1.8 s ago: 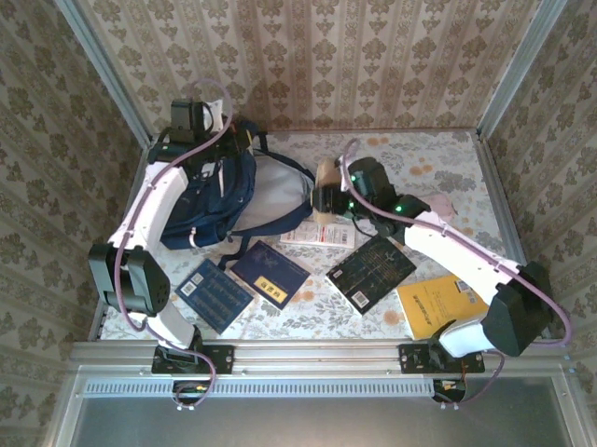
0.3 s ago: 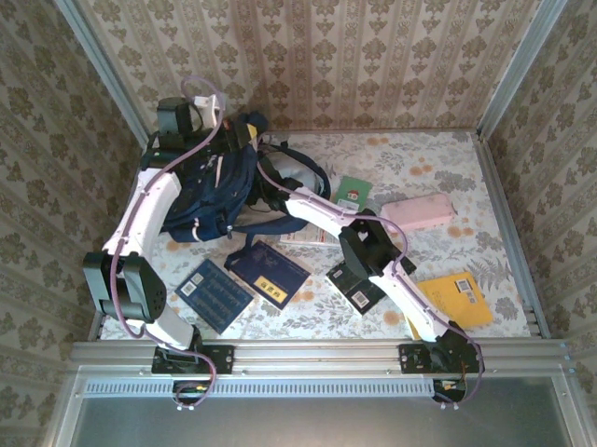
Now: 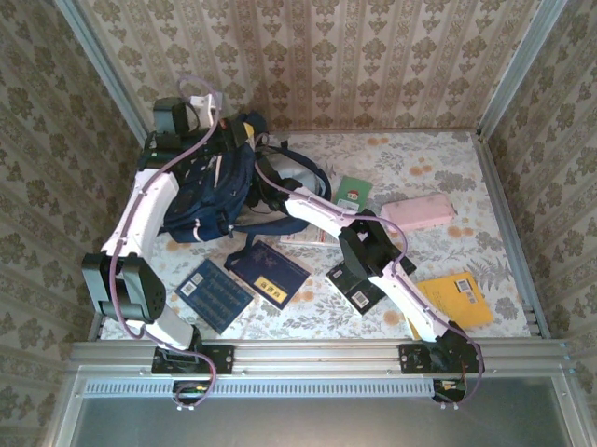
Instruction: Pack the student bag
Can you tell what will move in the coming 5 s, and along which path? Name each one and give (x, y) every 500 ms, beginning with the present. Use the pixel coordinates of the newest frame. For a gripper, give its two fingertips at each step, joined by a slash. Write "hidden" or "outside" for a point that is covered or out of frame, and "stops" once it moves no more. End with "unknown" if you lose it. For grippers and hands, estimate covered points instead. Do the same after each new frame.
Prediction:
navy blue backpack: (232, 186) (231, 187) (230, 186) (231, 186) (228, 187) (223, 187) stops
robot's left gripper: (251, 130)/(252, 130) (249, 130)/(250, 129) (243, 128)/(243, 128) (241, 128)/(241, 128) (229, 129)/(229, 129) (219, 129)/(219, 129) stops
robot's right gripper: (217, 183)/(234, 193) (220, 185)/(244, 196) (245, 180)/(276, 184) (322, 171)/(354, 177) (286, 231)/(315, 219) (271, 259)/(298, 241) (328, 189)/(358, 197) (338, 192)/(365, 203) (338, 198)/(364, 208) (341, 201)/(366, 209) (346, 192)/(372, 200)

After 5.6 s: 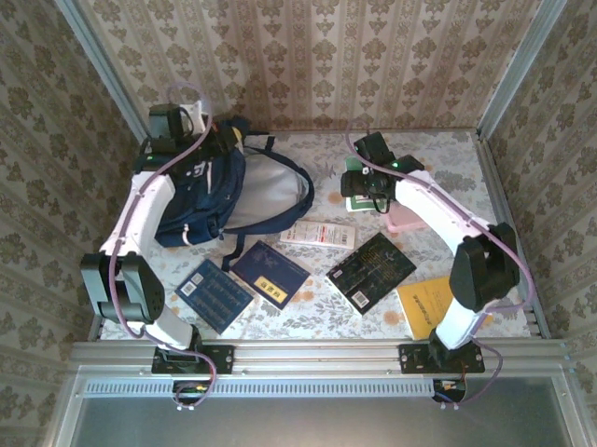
navy blue backpack: (227, 189) (234, 199) stops
small green notebook: (362, 183) (346, 191) (335, 200) (333, 197) (327, 188) (315, 161) (316, 153) (318, 156) (340, 173) (358, 190) (354, 197)
robot's left gripper: (239, 135)/(239, 135) (270, 136)/(286, 134) (309, 166)/(319, 161) (323, 187)/(329, 184) (313, 174)/(315, 172) (300, 152)/(302, 150) (298, 146)/(299, 144) (296, 150)/(297, 147) (269, 161)/(278, 155) (261, 185)/(274, 180) (260, 191)/(273, 187)
robot's right gripper: (350, 187)/(378, 188) (332, 201)/(358, 194) (325, 211)/(351, 200) (323, 208)/(349, 197) (329, 198)/(359, 195) (326, 174)/(334, 195) (320, 162)/(317, 173) (326, 166)/(325, 168) (354, 177)/(356, 180) (362, 196)/(364, 198) (359, 205)/(361, 207)

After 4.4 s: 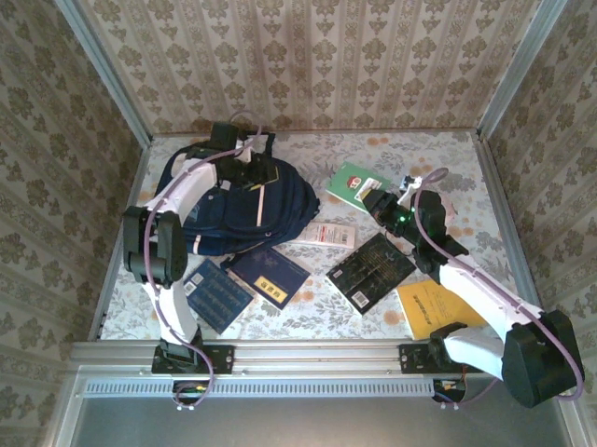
navy blue backpack: (232, 198) (232, 198) (233, 198) (233, 198) (234, 198) (242, 193) (258, 189) (267, 188) (273, 187) (270, 187) (262, 187)
small green notebook: (358, 188) (355, 195) (353, 200) (351, 202) (350, 204) (362, 191) (356, 188) (320, 183) hidden hidden hidden
robot's left gripper: (264, 183)/(276, 178) (260, 189)/(273, 185) (265, 197)/(275, 194) (269, 196)/(274, 194) (271, 194)/(271, 194) (263, 165)/(263, 165) (260, 149)/(260, 149) (260, 142)/(260, 142) (274, 141)/(274, 141) (275, 132)/(276, 132) (262, 134)/(262, 134)
robot's right gripper: (363, 194)/(365, 196) (360, 205)/(361, 207) (358, 205)/(360, 207) (357, 204)/(358, 206) (355, 207)/(357, 209) (368, 198)/(371, 200) (364, 189)/(367, 191) (326, 185)/(328, 187) (272, 189)/(274, 191) (248, 187)/(254, 191) (254, 184)/(278, 191)

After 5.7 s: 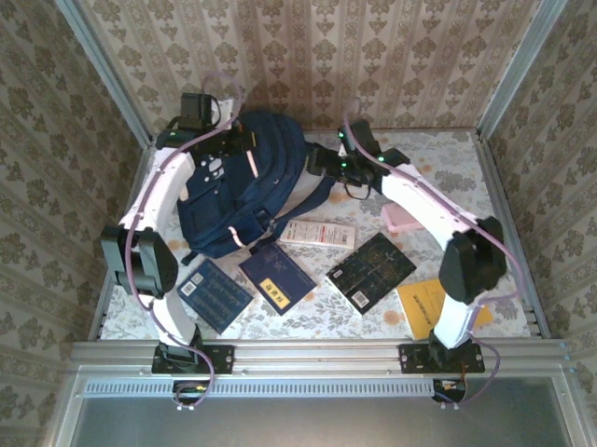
navy blue backpack: (250, 187) (252, 191) (253, 194) (252, 199) stops
pink pencil case: (418, 212) (418, 212) (418, 212) (415, 208) (411, 204) (415, 202) (418, 201) (416, 203) (396, 201) (367, 204) (358, 211)
robot's left gripper: (252, 141)/(252, 141) (263, 151)/(263, 151) (268, 156)/(269, 156) (270, 162)/(280, 159) (278, 163)/(289, 161) (278, 163)/(289, 161) (278, 163)/(289, 160) (279, 162)/(289, 160) (294, 168)/(313, 166) (309, 185)/(329, 182) (325, 206)/(340, 202)
robot's right gripper: (313, 165)/(340, 173) (413, 195)/(438, 218) (414, 201)/(424, 229) (408, 194)/(415, 222) (409, 190)/(415, 220) (412, 183)/(413, 212) (420, 191)/(418, 218) (419, 191)/(419, 216) (394, 183)/(405, 209) (355, 191)/(377, 211) (349, 192)/(370, 213)

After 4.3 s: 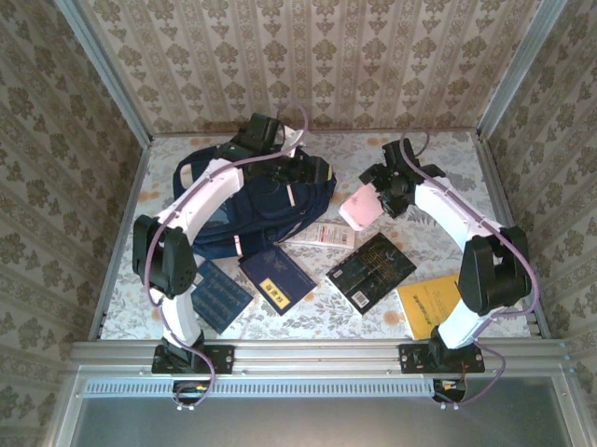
pink pencil case: (372, 199) (359, 212) (355, 209) (354, 206) (351, 200) (348, 198) (329, 191) (315, 203) (312, 210) (315, 213) (318, 210)
robot's left gripper: (309, 178)/(330, 176) (314, 197)/(332, 193) (331, 208)/(345, 204) (320, 211)/(336, 210) (334, 213)/(342, 212) (334, 212)/(339, 210) (311, 209)/(314, 207) (298, 229)/(300, 228) (295, 234)/(297, 234) (297, 238)/(298, 237) (291, 238)/(296, 236)
robot's right gripper: (367, 182)/(386, 205) (351, 195)/(373, 214) (349, 189)/(368, 212) (349, 186)/(367, 209) (346, 180)/(361, 205) (344, 176)/(363, 203) (373, 154)/(388, 174) (340, 175)/(345, 184) (328, 194)/(329, 198) (327, 192)/(327, 196) (332, 189)/(332, 192)

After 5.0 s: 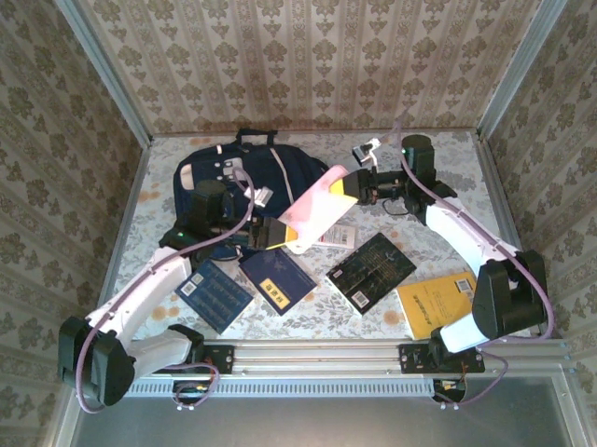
navy blue backpack: (252, 199) (252, 199) (252, 199) (252, 199) (253, 199) (264, 195) (288, 187) (300, 186) (300, 179) (292, 173) (267, 170)
pink pencil case: (318, 210) (360, 186) (379, 194) (382, 197) (384, 198) (391, 194) (384, 178) (346, 179) hidden hidden hidden
robot's left gripper: (292, 239)/(296, 236) (254, 204)/(269, 195) (276, 172)/(287, 163) (281, 167)/(290, 159) (291, 170)/(298, 163) (295, 152)/(295, 152) (296, 141)/(296, 141) (301, 135)/(302, 135) (299, 128)/(299, 128) (286, 123)/(286, 123) (265, 128)/(265, 128)
robot's right gripper: (331, 190)/(331, 192) (377, 173)/(380, 179) (395, 185)/(399, 192) (396, 189)/(400, 196) (396, 189)/(400, 196) (406, 190)/(410, 197) (405, 170)/(409, 176) (353, 170)/(358, 175) (294, 173)/(303, 181) (284, 173)/(305, 182) (319, 174)/(347, 179)

